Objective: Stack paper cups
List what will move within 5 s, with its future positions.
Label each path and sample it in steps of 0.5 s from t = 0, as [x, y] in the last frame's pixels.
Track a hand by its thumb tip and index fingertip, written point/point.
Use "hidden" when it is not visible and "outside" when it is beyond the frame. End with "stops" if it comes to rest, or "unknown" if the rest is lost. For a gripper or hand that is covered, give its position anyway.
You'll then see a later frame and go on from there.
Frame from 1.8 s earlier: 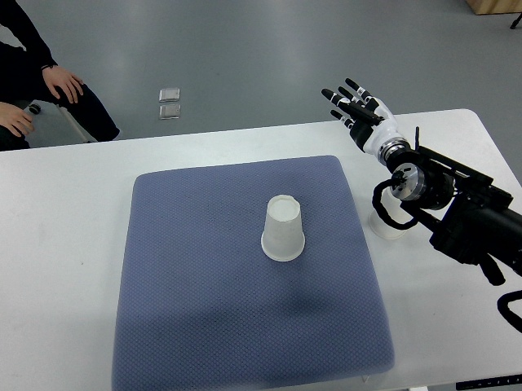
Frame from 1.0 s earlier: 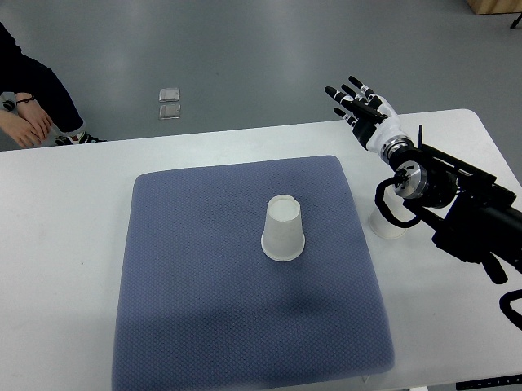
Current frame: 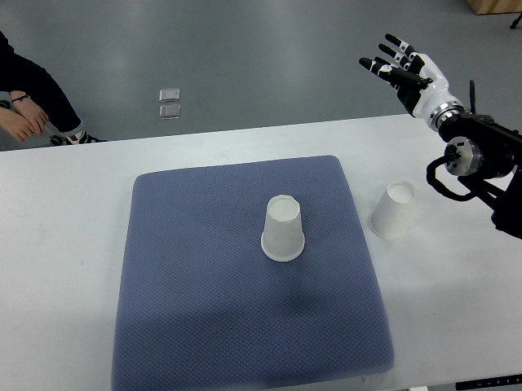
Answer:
white paper cup: [392, 212] [392, 212] [392, 212] [392, 212] [392, 212] [392, 212] [392, 212] [390, 206] [377, 182] [350, 155] [316, 156]
five-fingered robot hand: [369, 65]/[387, 36] [383, 114]/[378, 82] [397, 162]/[369, 128] [410, 211]/[360, 173] [408, 216]/[361, 182] [407, 222]/[362, 190] [403, 222]/[368, 197] [398, 211]/[374, 195] [387, 188]/[362, 172] [360, 159]/[332, 145] [327, 159]/[294, 146]
human hand on the left: [32, 126]/[31, 136] [29, 126]/[29, 136] [26, 126]/[26, 135] [24, 125]/[24, 135] [28, 124]/[28, 134] [33, 122]/[32, 133] [38, 123]/[37, 134] [43, 127]/[41, 138] stops
human hand on the right: [27, 123]/[40, 134] [25, 122]/[38, 134] [23, 122]/[36, 133] [21, 121]/[34, 133] [25, 119]/[39, 130] [29, 118]/[43, 128] [34, 118]/[47, 128] [37, 120]/[50, 130] stops

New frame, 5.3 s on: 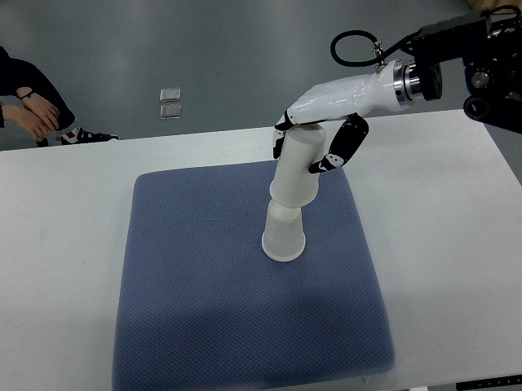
white paper cup: [297, 166] [295, 178] [292, 183] [291, 184] [290, 185] [292, 188] [292, 193] [291, 200] [284, 212] [280, 219] [280, 219]
five-fingered robot hand: [309, 170]/[275, 157] [306, 182]/[274, 169] [303, 187]/[272, 174] [302, 188]/[270, 175] [301, 190]/[270, 177] [302, 193]/[272, 180] [304, 198]/[274, 184] [306, 202]/[274, 184] [309, 197]/[269, 166] [313, 173]/[275, 130] [307, 104]/[300, 58]

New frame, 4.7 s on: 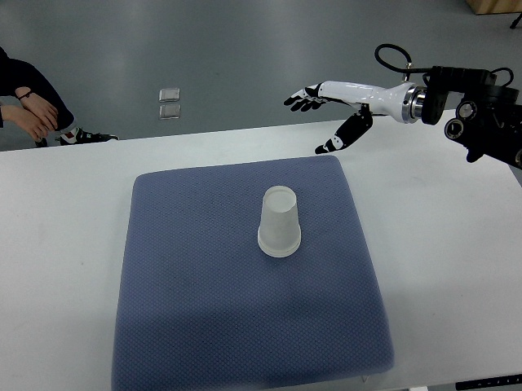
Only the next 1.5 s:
five-fingered robot hand: [316, 152]/[285, 103] [301, 71]/[311, 27] [348, 44]/[363, 26] [347, 84]/[362, 62]

